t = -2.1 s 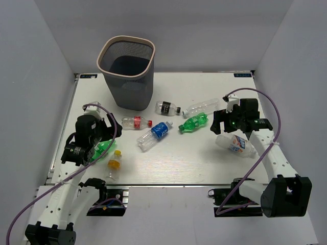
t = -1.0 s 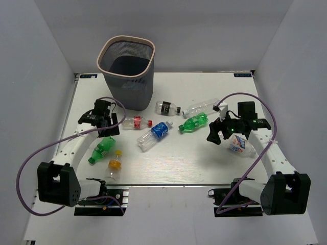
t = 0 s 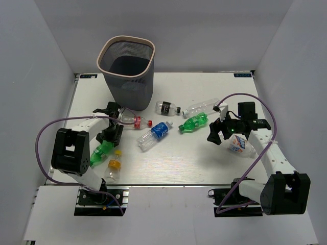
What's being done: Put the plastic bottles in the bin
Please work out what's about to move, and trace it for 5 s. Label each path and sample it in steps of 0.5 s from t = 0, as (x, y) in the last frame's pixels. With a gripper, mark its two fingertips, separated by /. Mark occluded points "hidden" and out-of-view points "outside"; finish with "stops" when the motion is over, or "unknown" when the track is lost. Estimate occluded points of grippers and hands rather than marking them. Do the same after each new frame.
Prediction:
green bottle: (101, 153) (104, 143) (123, 112) (137, 62) (129, 52) (126, 65) (134, 84) stops
green bottle: (194, 123) (194, 123) (194, 123) (194, 123) (194, 123) (194, 123) (194, 123) (193, 126) (190, 118) (165, 66) (150, 71)
clear unlabelled bottle: (202, 108) (202, 108) (202, 108) (202, 108) (202, 108) (202, 108) (202, 108) (201, 107) (198, 103) (195, 96) (195, 96)
robot's left gripper: (102, 143)/(114, 146) (102, 129)/(114, 131) (128, 101)/(138, 106) (133, 50)/(142, 53) (120, 41)/(130, 38) (112, 56)/(127, 52) (106, 95)/(123, 93) (109, 138)/(125, 133) (111, 149)/(126, 143) (112, 154)/(129, 150) (112, 158)/(128, 154)
robot's right gripper: (207, 139)/(217, 129) (207, 139)/(217, 129) (209, 137)/(214, 130) (209, 134)/(214, 128) (208, 133)/(215, 124) (205, 135)/(209, 121) (202, 135)/(199, 119) (196, 130)/(192, 116) (194, 128)/(191, 119) (161, 72)/(163, 59) (133, 57)/(139, 46)

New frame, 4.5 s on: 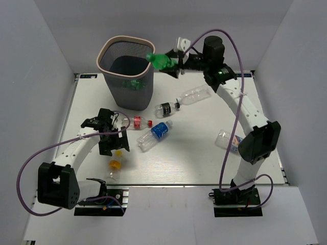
green bottle: (162, 62) (149, 72) (135, 82) stops
orange-label bottle with yellow cap: (114, 165) (115, 166) (116, 167) (122, 163) (140, 123) (154, 57) (126, 50) hidden hidden hidden hidden
clear bottle with white, blue and orange label: (235, 143) (235, 143) (235, 143) (235, 143) (235, 143) (235, 143) (235, 144) (236, 145) (221, 123) (169, 53) (142, 48)
robot's left gripper: (112, 154)/(129, 150) (112, 158)/(128, 154) (111, 163)/(128, 160) (116, 168)/(127, 168) (142, 122)/(151, 122) (151, 52)/(160, 53) (113, 45)/(127, 40) (128, 67)/(144, 65) (144, 125)/(156, 128) (140, 138)/(155, 143) (139, 140)/(154, 145)
robot's right gripper: (159, 69)/(161, 56) (132, 58)/(139, 45) (145, 49)/(155, 38) (190, 68)/(195, 64) (206, 93)/(217, 86) (218, 118)/(225, 113) (222, 136)/(232, 127) (225, 148)/(234, 138) (220, 126)/(225, 119) (166, 58)/(169, 48) (134, 47)/(139, 37)

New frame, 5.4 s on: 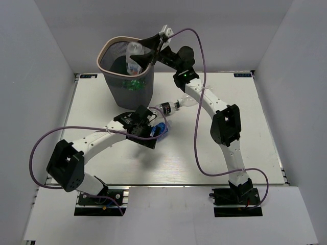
clear bottle with white, blue and orange label: (134, 60) (131, 78) (129, 78) hidden (128, 81) (127, 80) stops
blue-label bottle: (155, 135) (156, 134) (161, 127) (160, 44) (138, 57) (131, 74) (136, 77) stops
clear unlabelled bottle: (195, 97) (193, 92) (195, 96) (195, 96) (193, 93) (194, 95) (195, 96) (185, 81) (169, 56) (144, 37) (123, 61)
robot's left gripper: (139, 141)/(154, 147) (141, 134)/(155, 141) (151, 133)/(158, 138) (160, 57)/(170, 61) (121, 56)/(139, 53) (125, 70)/(144, 71) (123, 127)/(139, 126) (129, 132)/(144, 130) (131, 142)/(144, 135) (134, 139)/(144, 130) (135, 134)/(143, 123)
robot's right gripper: (131, 55)/(139, 41) (175, 53)/(177, 52) (196, 71)/(196, 70) (206, 78)/(207, 77) (202, 86)/(212, 76) (199, 93)/(198, 77) (197, 104)/(192, 91) (195, 100)/(193, 97) (178, 76)/(180, 67) (136, 42)/(139, 32) (125, 55)/(133, 39)

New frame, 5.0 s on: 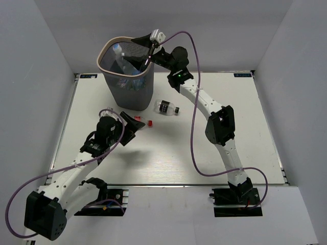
clear unlabelled bottle: (124, 60) (116, 68) (123, 74) (123, 75) (123, 75) (123, 75) hidden hidden (129, 73) stops
red-label bottle: (136, 123) (136, 123) (137, 122) (137, 121) (138, 129) (137, 92) (130, 57) (128, 66) hidden hidden hidden
black-label bottle: (166, 108) (166, 108) (166, 108) (166, 108) (166, 108) (166, 108) (166, 108) (166, 108) (167, 103) (168, 86) (138, 56)
robot's left gripper: (135, 134)/(144, 124) (130, 132)/(138, 119) (129, 133)/(137, 120) (130, 127)/(137, 114) (131, 129)/(136, 121) (131, 99)/(139, 97) (120, 53)/(130, 49) (110, 50)/(127, 40) (117, 98)/(134, 98) (126, 137)/(141, 137) (128, 140)/(142, 140)
robot's right gripper: (124, 56)/(132, 40) (166, 53)/(167, 51) (185, 117)/(194, 106) (187, 122)/(195, 110) (182, 116)/(190, 107) (170, 109)/(176, 100) (169, 112)/(176, 103) (165, 112)/(172, 102) (167, 111)/(170, 107) (172, 94)/(175, 85) (131, 57)/(135, 49)

